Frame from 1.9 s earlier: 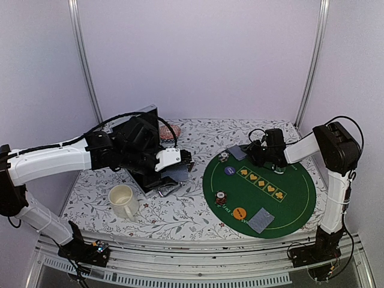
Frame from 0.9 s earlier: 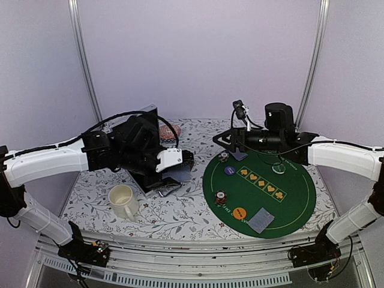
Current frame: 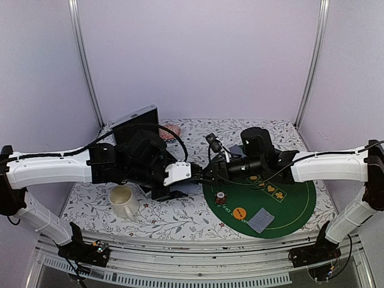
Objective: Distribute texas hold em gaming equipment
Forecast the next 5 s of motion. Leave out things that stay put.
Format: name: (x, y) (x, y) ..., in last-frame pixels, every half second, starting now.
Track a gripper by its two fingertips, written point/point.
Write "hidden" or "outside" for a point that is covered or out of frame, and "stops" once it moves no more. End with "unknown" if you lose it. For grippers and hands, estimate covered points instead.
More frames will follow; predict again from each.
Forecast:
red diamond number card: (187, 186) (187, 185) (187, 185) (187, 185) (187, 184) (187, 184) (190, 183) (192, 182) (200, 169) (231, 151) (247, 144)
robot's right gripper: (193, 180)/(199, 176) (189, 182)/(196, 180) (193, 181)/(199, 178) (197, 177)/(197, 177) (194, 178)/(198, 176) (195, 180)/(195, 180) (199, 177)/(199, 177) (201, 178)/(201, 178) (209, 168)/(209, 168) (237, 148)/(237, 148) (259, 145)/(259, 145)

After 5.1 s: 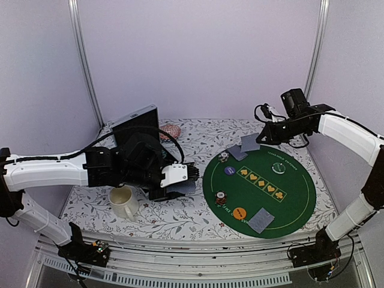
red diamond number card: (251, 142) (251, 139) (252, 141) (255, 146) (254, 161) (249, 169) (246, 170) stops
robot's right gripper: (257, 141)/(257, 141) (257, 137)/(257, 137) (256, 138)/(256, 138) (260, 141)/(260, 141) (252, 159)/(252, 159) (244, 171)/(244, 171) (240, 172)/(241, 172) (237, 173)/(243, 169) (234, 155)/(252, 146) (200, 163)/(211, 154) (182, 179)/(194, 172)

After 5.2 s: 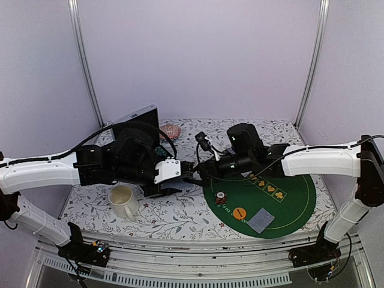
red face card: (181, 182) (184, 181) (186, 181) (191, 177) (218, 159) (249, 151) (264, 172) (261, 177) (258, 176) stops
robot's right gripper: (184, 179)/(197, 171) (189, 178)/(198, 172) (193, 177)/(196, 175) (199, 175)/(199, 175) (225, 150)/(225, 150) (262, 149)/(262, 149) (264, 172)/(264, 172) (255, 182)/(255, 182) (252, 180)/(252, 180) (250, 180)/(251, 180) (243, 184)/(249, 179)

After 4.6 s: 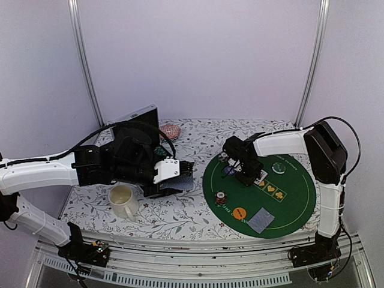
dark face card: (177, 182) (177, 182) (177, 182) (177, 182) (177, 182) (178, 182) (180, 182) (183, 181) (185, 181) (188, 180) (207, 161)
robot's right gripper: (250, 181)/(251, 179) (243, 184)/(249, 179) (262, 180)/(268, 177) (263, 181)/(269, 179) (255, 174)/(265, 171) (196, 169)/(208, 159) (181, 178)/(193, 171) (188, 179)/(201, 172) (191, 178)/(195, 176) (197, 175)/(197, 175) (215, 162)/(215, 162)

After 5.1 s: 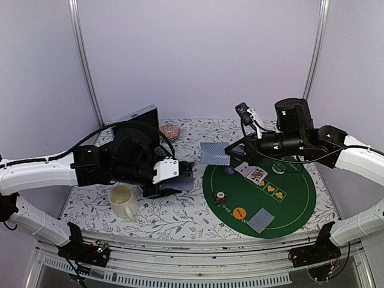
blue-backed card deck: (177, 183) (177, 183) (178, 184) (178, 184) (178, 184) (178, 184) (178, 184) (177, 186) (180, 196) (187, 193) (191, 187)
dark face card: (215, 154) (255, 165) (274, 181) (272, 185) (270, 183) stops
robot's left gripper: (180, 173)/(181, 192) (180, 173)/(181, 192) (181, 173)/(181, 192) (181, 173)/(181, 193) (180, 173)/(181, 193) (180, 174)/(181, 193) (180, 174)/(181, 193) (181, 174)/(181, 193) (185, 193)/(182, 211) (191, 184)/(190, 202) (195, 177)/(195, 196)
robot's right gripper: (227, 150)/(227, 150) (268, 152)/(268, 152) (276, 175)/(276, 175) (272, 185)/(272, 185) (268, 187)/(268, 187) (265, 186)/(265, 186) (262, 189)/(268, 180) (233, 150)/(251, 136) (222, 144)/(236, 133) (202, 179)/(209, 176) (190, 182)/(194, 183)

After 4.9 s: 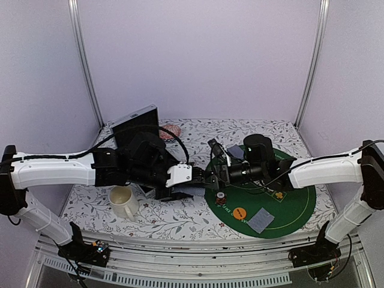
blue-backed card deck: (188, 189) (198, 181) (241, 154) (252, 156) (253, 160) (253, 163) stops
robot's left gripper: (193, 179)/(193, 197) (197, 171)/(197, 195) (201, 135)/(210, 155) (189, 157)/(200, 170) (187, 160)/(195, 171) (184, 162)/(190, 175) (187, 165)/(191, 174) (189, 162)/(195, 175) stops
robot's right gripper: (193, 181)/(200, 181) (192, 182)/(192, 182) (244, 147)/(244, 147) (251, 156)/(252, 156) (251, 161)/(252, 161) (251, 165)/(251, 165) stops

